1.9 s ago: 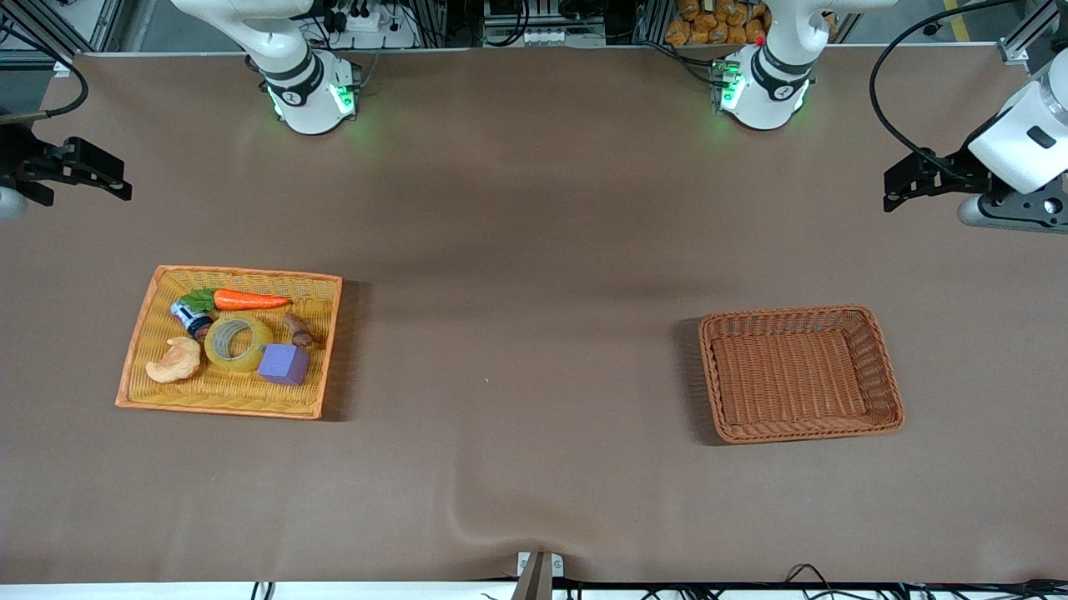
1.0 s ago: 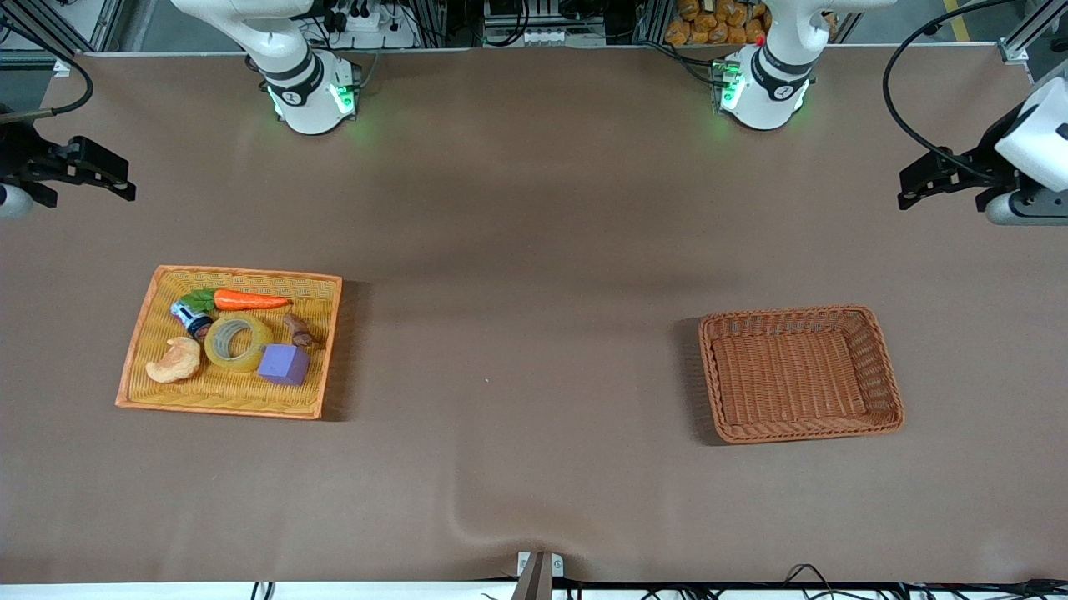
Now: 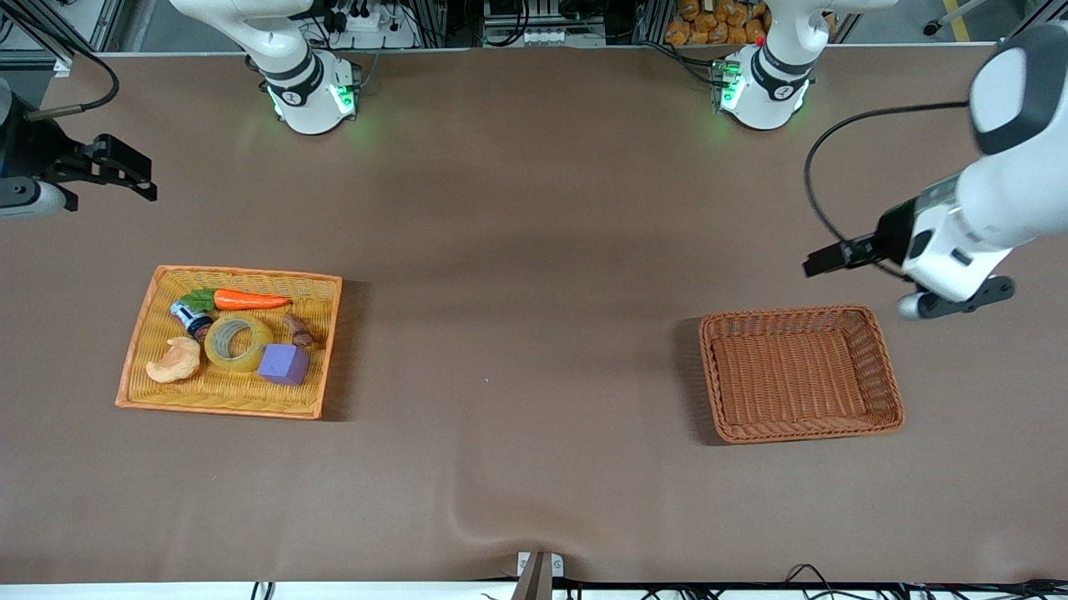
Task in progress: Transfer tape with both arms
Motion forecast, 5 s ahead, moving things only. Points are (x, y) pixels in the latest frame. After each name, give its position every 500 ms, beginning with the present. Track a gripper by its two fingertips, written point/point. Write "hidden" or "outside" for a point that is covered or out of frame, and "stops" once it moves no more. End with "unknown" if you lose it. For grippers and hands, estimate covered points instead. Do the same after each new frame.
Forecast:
yellow tape roll: (237, 343) (237, 343) (237, 343) (237, 343) (237, 343) (237, 343) (237, 343) hidden (289, 340) (421, 321) (533, 314)
robot's left gripper: (809, 270)/(862, 258) (753, 329)/(800, 306) (699, 390)/(739, 364) (666, 406)/(703, 378) (640, 393)/(681, 371) (607, 354)/(653, 339) (589, 300)/(642, 287) (604, 287)/(654, 275) (622, 291)/(674, 276) (620, 288)/(671, 274) (643, 278)/(695, 265)
robot's right gripper: (78, 204)/(151, 194) (142, 249)/(210, 234) (213, 305)/(268, 289) (217, 352)/(264, 328) (219, 351)/(261, 326) (224, 345)/(262, 320) (240, 340)/(269, 320) (238, 330)/(247, 324) (274, 321)/(286, 313) (458, 305)/(470, 302) (555, 306)/(565, 303)

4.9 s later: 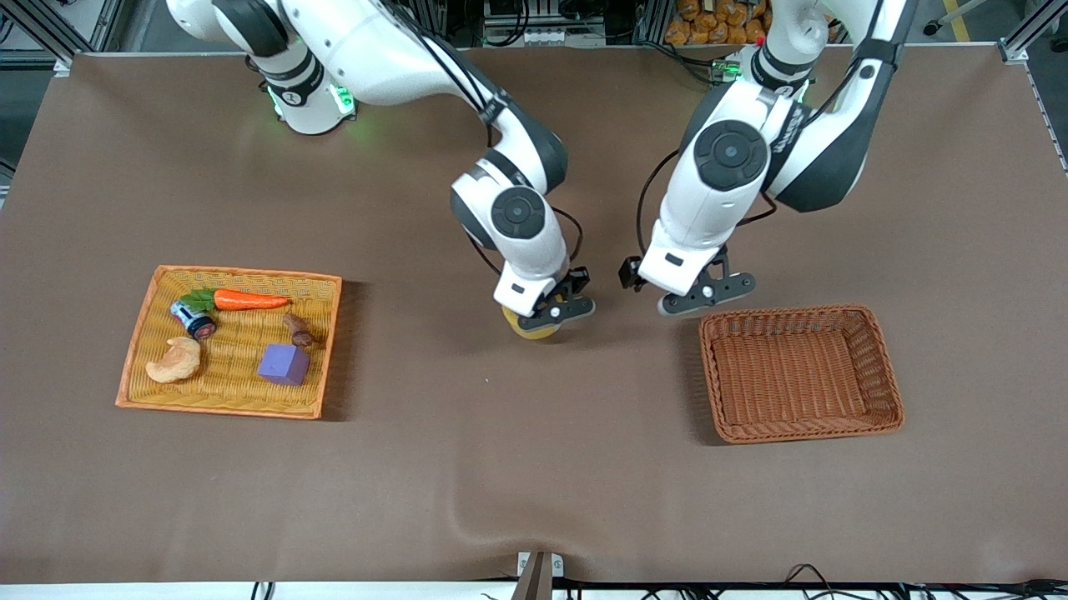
yellow tape roll: (532, 313) (535, 318) (537, 313) (537, 310) (537, 310) (537, 310) (537, 310) (537, 310) (534, 315) (559, 333) (664, 362)
robot's left gripper: (637, 286)/(689, 272) (675, 242)/(728, 232) (684, 231)/(737, 222) (624, 296)/(673, 282) (565, 328)/(609, 311) (541, 325)/(583, 309) (534, 316)/(575, 302) (538, 315)/(576, 300) (547, 306)/(556, 302) (555, 315)/(565, 309) (672, 344)/(679, 333)
robot's right gripper: (552, 302)/(562, 299) (552, 311)/(562, 308) (536, 315)/(567, 307) (411, 308)/(465, 295) (284, 262)/(347, 255) (162, 229)/(228, 226) (89, 214)/(157, 212) (57, 212)/(126, 210) (33, 216)/(103, 215) stops

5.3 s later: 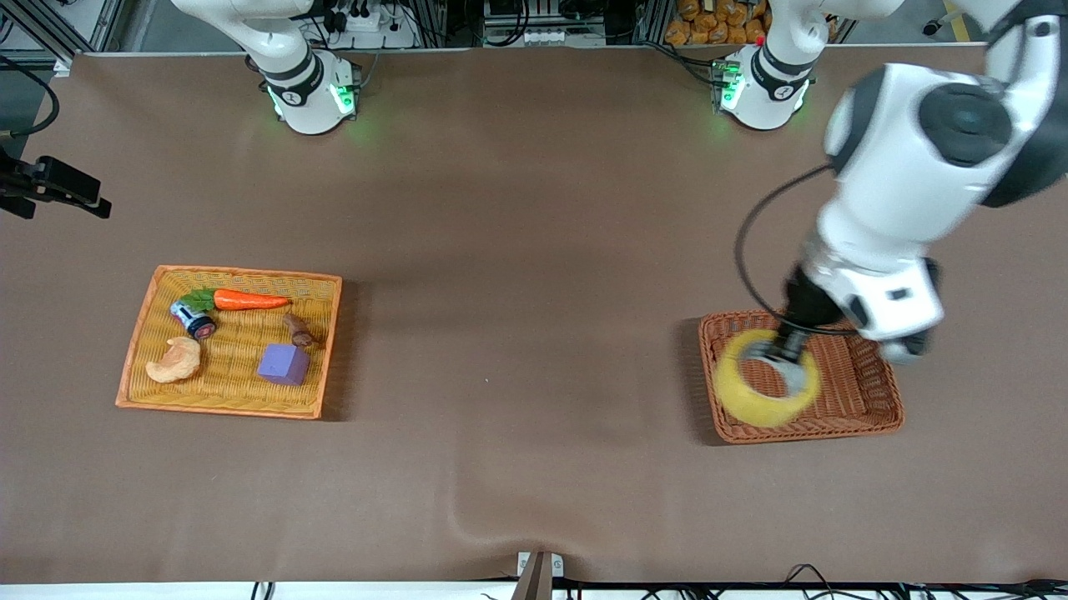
yellow tape roll: (766, 378) (903, 396) (893, 380) (841, 370) (818, 369) (795, 368) stops
robot's left gripper: (773, 357)/(777, 345) (915, 375)/(915, 361) (899, 363)/(900, 352) (810, 342)/(815, 332) (794, 355)/(798, 346) (799, 359)/(805, 343) (823, 387)/(845, 345) (806, 339)/(852, 310) (846, 257)/(909, 255) (885, 228)/(952, 231) (884, 227)/(952, 231)
robot's right gripper: (36, 212)/(106, 211) (30, 200)/(102, 200) (29, 192)/(101, 191) (37, 194)/(110, 192) (36, 195)/(108, 192) (34, 195)/(107, 193) (37, 194)/(110, 192) (45, 195)/(117, 191) (41, 195)/(114, 192) (37, 196)/(108, 197) (27, 203)/(98, 206)

